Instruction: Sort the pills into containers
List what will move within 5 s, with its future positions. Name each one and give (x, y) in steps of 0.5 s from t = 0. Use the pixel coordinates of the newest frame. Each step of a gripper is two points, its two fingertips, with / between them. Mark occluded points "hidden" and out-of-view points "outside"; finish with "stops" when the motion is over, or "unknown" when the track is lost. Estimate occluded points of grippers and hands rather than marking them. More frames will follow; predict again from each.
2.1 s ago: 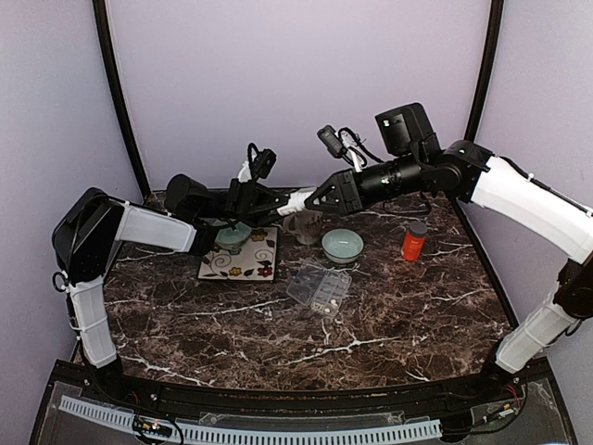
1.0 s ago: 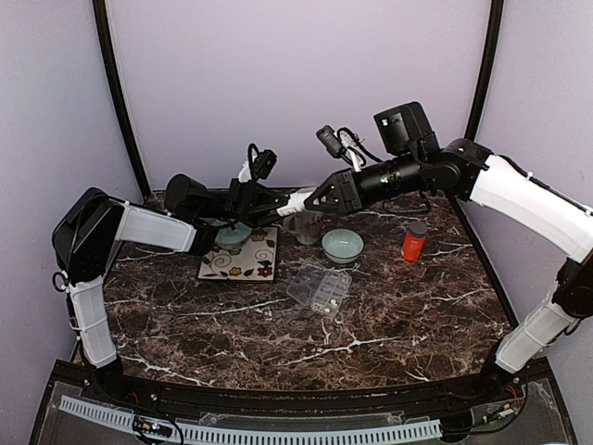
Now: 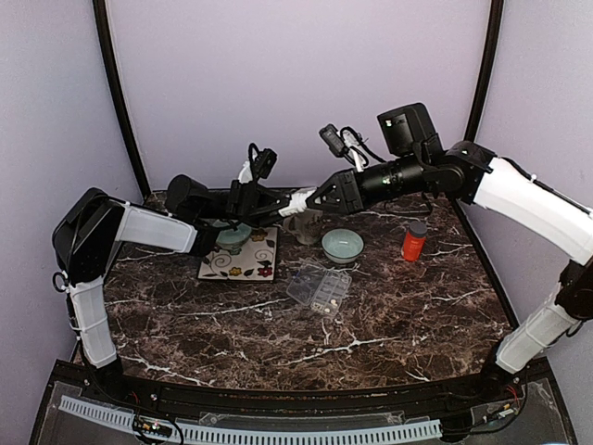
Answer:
white pill bottle: (296, 204) (296, 204) (296, 205) (296, 204) (296, 202) (296, 202) (298, 203) (298, 209) (297, 214) stops
robot's left gripper: (295, 210)/(288, 204) (297, 210)/(289, 204) (297, 211)/(290, 205) (295, 209)/(287, 204) (295, 211)/(288, 205) (296, 206)/(289, 200) (298, 209)/(291, 203) (297, 216)/(291, 209) (298, 220)/(292, 213) (298, 221)/(292, 214) (297, 226)/(291, 218)
robot's right gripper: (308, 203)/(313, 201) (311, 203)/(317, 201) (309, 205)/(315, 202) (306, 203)/(312, 201) (307, 206)/(312, 204) (306, 203)/(312, 199) (308, 207)/(314, 203) (309, 216)/(314, 211) (310, 222)/(316, 216) (310, 223)/(316, 215) (307, 226)/(313, 219)

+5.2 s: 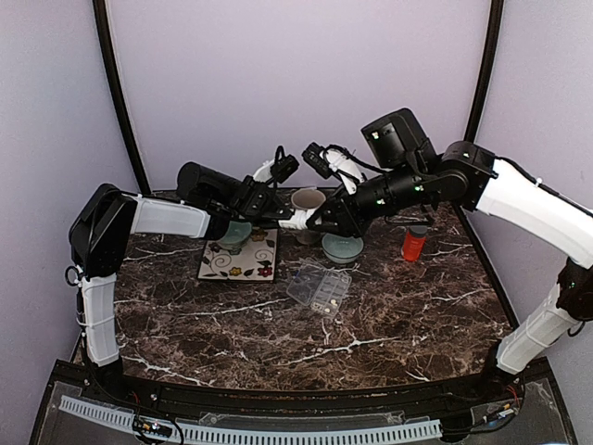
white pill bottle: (296, 219) (300, 211) (303, 204) (305, 200) (306, 199) (306, 199) (304, 199) (303, 199) stops
robot's left gripper: (297, 225)/(291, 219) (302, 219)/(295, 213) (305, 209)/(298, 202) (306, 206)/(298, 199) (306, 206)/(299, 199) (305, 206)/(298, 198) (304, 205)/(297, 198) (303, 206)/(296, 199) stops
robot's right gripper: (307, 225)/(313, 219) (311, 217)/(317, 211) (314, 203)/(321, 198) (318, 196)/(324, 192) (322, 193)/(328, 189) (324, 201)/(330, 197) (322, 203)/(327, 200) (317, 203)/(322, 200) (316, 201)/(321, 197) (314, 205)/(319, 201) (313, 207)/(318, 202)

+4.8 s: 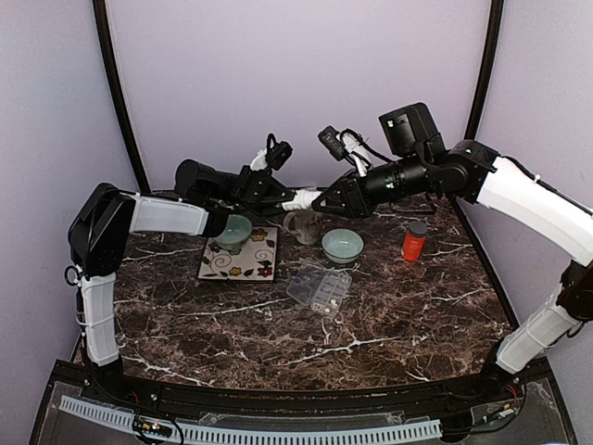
white pill bottle: (299, 200) (299, 200) (299, 200) (299, 200) (298, 199) (298, 199) (299, 200) (299, 199) (298, 197) (299, 191) (298, 184)
robot's left gripper: (300, 207)/(293, 200) (299, 207)/(293, 200) (299, 207)/(292, 200) (300, 207)/(293, 201) (299, 205)/(292, 200) (299, 204)/(291, 199) (300, 205)/(293, 199) (301, 204)/(294, 198) (301, 202)/(294, 195) (302, 195)/(295, 190) (301, 187)/(293, 183)
robot's right gripper: (313, 206)/(318, 202) (313, 207)/(318, 202) (313, 206)/(318, 201) (312, 203)/(317, 199) (311, 205)/(316, 200) (308, 206)/(314, 201) (308, 208)/(314, 202) (309, 207)/(314, 201) (307, 206)/(313, 200) (305, 200)/(311, 195) (303, 188)/(309, 187)

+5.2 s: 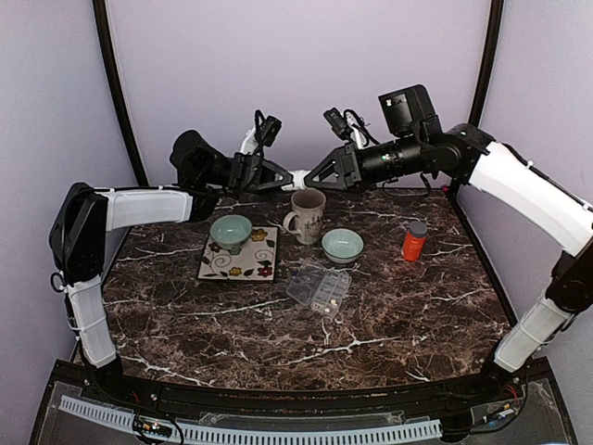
white pill bottle: (297, 181) (298, 180) (299, 181) (299, 187) (299, 193) (298, 198) (299, 202) (300, 205) (301, 204) (299, 199) (291, 195)
robot's left gripper: (300, 185)/(293, 182) (299, 182)/(293, 181) (298, 183)/(295, 183) (296, 187)/(298, 190) (294, 191)/(299, 198) (291, 198)/(299, 208) (293, 204)/(303, 216) (291, 206)/(303, 218) (293, 204)/(304, 216) (288, 199)/(299, 210) (283, 201)/(292, 211)
robot's right gripper: (303, 185)/(309, 187) (304, 181)/(309, 185) (306, 179)/(310, 185) (306, 181)/(309, 188) (305, 185)/(308, 193) (303, 193)/(307, 201) (304, 199)/(308, 207) (303, 199)/(309, 208) (301, 193)/(311, 204) (305, 184)/(316, 196) (308, 175)/(318, 184)

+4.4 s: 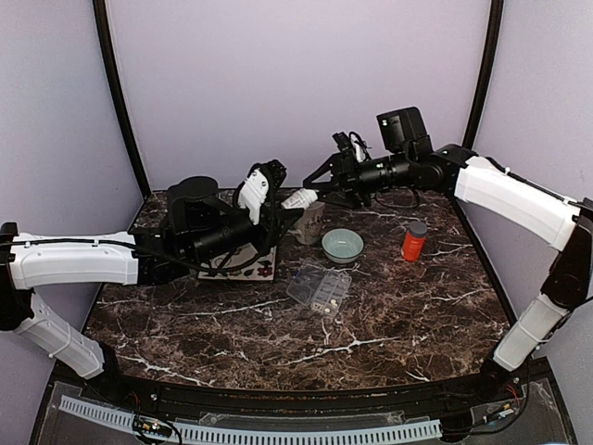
robot's left gripper: (289, 199)/(300, 210) (284, 202)/(293, 212) (302, 209)/(302, 212) (302, 210)/(299, 210) (301, 208)/(298, 207) (302, 208)/(297, 207) (301, 208)/(297, 207) (294, 195)/(292, 198) (296, 192)/(301, 201) (291, 200)/(301, 214) (289, 198)/(300, 213)
robot's right gripper: (304, 185)/(315, 197) (307, 175)/(318, 185) (322, 173)/(331, 175) (318, 186)/(325, 185) (313, 198)/(320, 196) (311, 203)/(317, 201) (311, 205)/(314, 203) (303, 191)/(307, 194) (304, 186)/(308, 192) (302, 195)/(306, 202) (301, 192)/(306, 200)

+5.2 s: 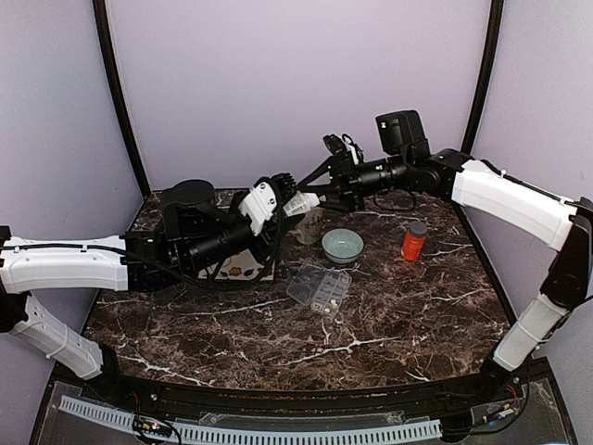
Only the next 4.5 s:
white pill bottle: (300, 204) (288, 184) (304, 203) (307, 208) (304, 205) (300, 202) (299, 202) (297, 198) (294, 193) (293, 194)
robot's left gripper: (290, 199)/(301, 215) (276, 185)/(285, 196) (303, 208)/(304, 212) (302, 209)/(299, 210) (301, 207)/(298, 207) (300, 206)/(296, 206) (300, 207)/(296, 207) (295, 202)/(294, 205) (292, 193)/(299, 204) (289, 191)/(298, 204)
robot's right gripper: (300, 188)/(308, 200) (314, 170)/(323, 179) (320, 177)/(330, 180) (318, 190)/(328, 190) (310, 201)/(319, 200) (308, 201)/(316, 200) (308, 201)/(313, 201) (303, 197)/(308, 200) (301, 186)/(306, 191) (300, 187)/(305, 192)

